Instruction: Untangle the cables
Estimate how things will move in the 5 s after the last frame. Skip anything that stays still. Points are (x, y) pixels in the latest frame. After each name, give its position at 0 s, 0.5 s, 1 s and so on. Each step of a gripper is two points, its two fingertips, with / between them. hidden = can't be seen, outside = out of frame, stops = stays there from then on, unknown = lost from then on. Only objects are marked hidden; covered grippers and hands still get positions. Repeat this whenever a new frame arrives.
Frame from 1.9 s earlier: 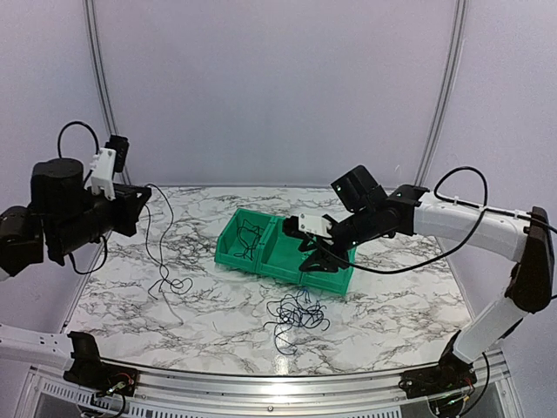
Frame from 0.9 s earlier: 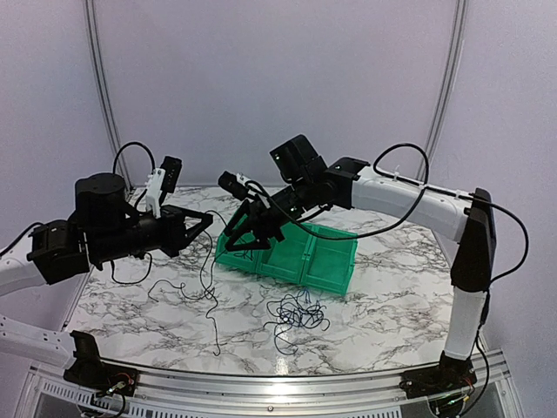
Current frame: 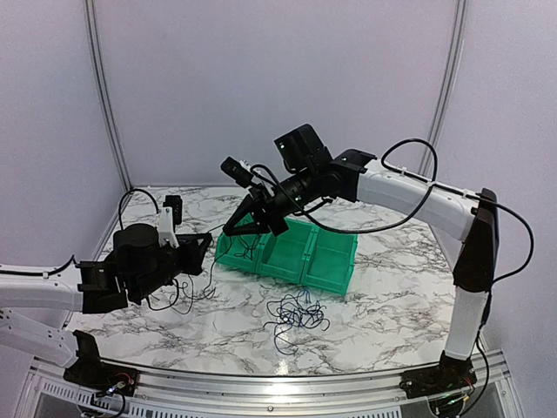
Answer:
long black cable: (202, 279) (234, 232) (265, 183) (261, 193) (276, 175) (297, 145) (308, 146) (308, 145) (289, 158) (286, 194) (278, 223)
robot's left gripper: (207, 237)/(209, 237) (213, 231)/(215, 231) (176, 259)/(187, 257) (157, 254)/(178, 252) (145, 261)/(166, 258) (145, 262)/(165, 258) (145, 262)/(165, 258) (144, 263)/(165, 259) (145, 264)/(165, 259) (144, 267)/(164, 263) (142, 268)/(162, 263)
robot's right gripper: (225, 232)/(225, 232) (246, 202)/(246, 202) (296, 104)/(296, 104) (282, 116)/(282, 116) (299, 101)/(299, 101) (319, 67)/(319, 67) (309, 101)/(309, 101) (320, 65)/(320, 65) (313, 76)/(314, 75) (299, 133)/(299, 133) (299, 175)/(299, 175)

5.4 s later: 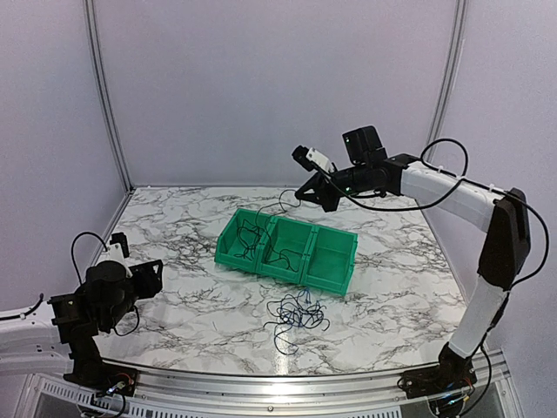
long black cable: (273, 232) (280, 238) (285, 246) (285, 250) (284, 251) (289, 247) stops
robot's left gripper: (141, 267)/(161, 263) (141, 268)/(161, 263) (142, 269)/(162, 265) (142, 271)/(162, 266) (145, 272)/(165, 268) (183, 274)/(201, 275) (240, 306)/(254, 303) (268, 313)/(275, 310) (274, 299)/(275, 298) (279, 286)/(279, 286) (292, 282)/(294, 282)
robot's right gripper: (298, 195)/(298, 195) (314, 214)/(314, 214) (304, 236)/(304, 236) (289, 238)/(289, 238) (288, 249)/(290, 242) (314, 255)/(318, 240) (313, 286)/(315, 271) (311, 286)/(312, 271) (312, 285)/(313, 270) (306, 283)/(307, 267) (300, 284)/(300, 282)

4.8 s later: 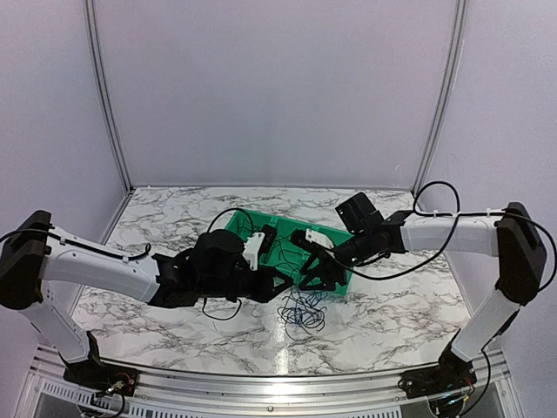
thin black cable: (300, 309) (301, 307) (305, 287) (309, 249) (322, 193) (383, 106) (371, 113) (335, 172) (309, 218) (293, 243) (284, 244)
thin black cable: (302, 314) (302, 314) (305, 302) (303, 289) (298, 279) (293, 293) (290, 304) stops
thin blue cable: (305, 308) (304, 310) (308, 297) (307, 284) (305, 273) (301, 289) (292, 304) (289, 309) stops
robot's left gripper: (291, 282)/(292, 283) (284, 272)/(298, 274) (302, 277)/(313, 277) (311, 295)/(318, 294) (311, 301)/(314, 301) (307, 303)/(307, 303) (264, 306)/(265, 306) (234, 311)/(240, 309) (222, 310)/(230, 308) stops
robot's right gripper: (300, 287)/(301, 273) (300, 282)/(300, 281) (306, 263)/(306, 263) (304, 247)/(304, 247) (330, 135)/(330, 135) (392, 43)/(392, 43) (387, 52)/(387, 52) (335, 148)/(335, 147) (303, 181)/(303, 181) (290, 218)/(291, 216) (298, 227)/(303, 217)

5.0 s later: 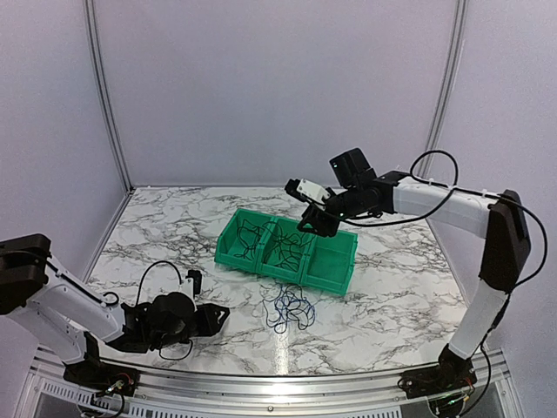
thin black cable: (291, 308) (291, 308) (287, 309) (269, 318) (269, 319) (269, 316) (270, 315) (272, 315) (274, 307) (280, 279) (282, 224)
thin blue cable: (289, 310) (289, 310) (283, 313) (262, 325) (261, 326) (261, 324) (262, 324) (262, 325) (261, 326) (264, 315) (265, 300)
robot's left gripper: (219, 312)/(229, 311) (256, 299)/(272, 300) (280, 312)/(281, 312) (251, 325)/(252, 325) (251, 328)/(252, 328) (248, 322)/(255, 324) (242, 297)/(255, 301) (257, 295)/(272, 299) (268, 293)/(275, 294) (281, 279)/(283, 279) (276, 276)/(281, 276)
robot's right gripper: (300, 228)/(305, 217) (309, 288)/(309, 277) (308, 288)/(309, 277) (299, 302)/(299, 286) (284, 312)/(286, 296) (281, 301)/(281, 301) (280, 298)/(280, 298) (278, 298)/(278, 298) (280, 295)/(280, 294) (291, 217)/(291, 217) (302, 176)/(302, 175)

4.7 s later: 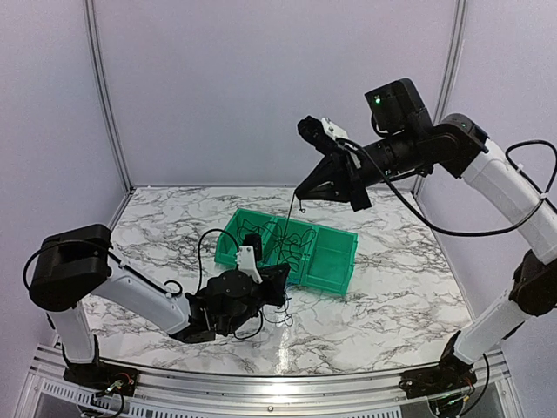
thin black cable: (284, 259) (283, 194) (299, 145) (324, 141) (288, 188) (288, 228) (288, 241) (287, 245) (285, 251) stops
thin blue cable: (266, 305) (263, 299) (257, 305) (251, 307) stops
robot's left gripper: (284, 269)/(285, 269) (261, 297)/(267, 298) (255, 302)/(261, 303) (241, 301)/(248, 302) (233, 301)/(240, 302) (226, 302)/(234, 303) (224, 303)/(233, 303) (224, 303)/(233, 304) (220, 305)/(229, 306) stops
robot's right gripper: (297, 192)/(297, 192) (310, 138)/(310, 138) (341, 84)/(341, 84) (344, 66)/(344, 66) (302, 125)/(302, 124) (296, 179)/(296, 179) (296, 237)/(297, 232) (281, 234)/(285, 222) (279, 241)/(282, 228) (279, 238)/(281, 232) (278, 240)/(280, 233)

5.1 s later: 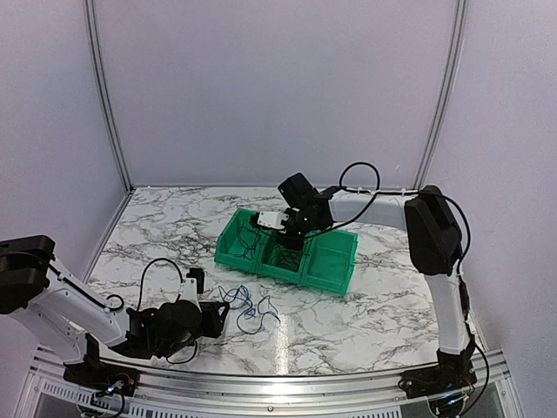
thin blue cable: (248, 307) (248, 307) (248, 307) (248, 307) (248, 307) (249, 307) (251, 305) (250, 301) (254, 302) (262, 307) (263, 308)
robot's left gripper: (219, 305)/(229, 306) (218, 305)/(228, 305) (219, 305)/(229, 305) (215, 305)/(227, 305) (215, 305)/(228, 304) (214, 305)/(227, 304) (219, 299)/(234, 298) (220, 291)/(235, 288) (229, 296)/(242, 295) (204, 277)/(219, 281) (241, 273)/(254, 283)
robot's right gripper: (279, 241)/(279, 240) (285, 236)/(285, 236) (292, 254)/(294, 246) (272, 266)/(274, 252) (250, 301)/(252, 287) (244, 300)/(247, 294) (244, 290)/(245, 290) (246, 289)/(246, 289) (249, 264)/(249, 264) (267, 285)/(267, 285) (267, 286)/(266, 286)

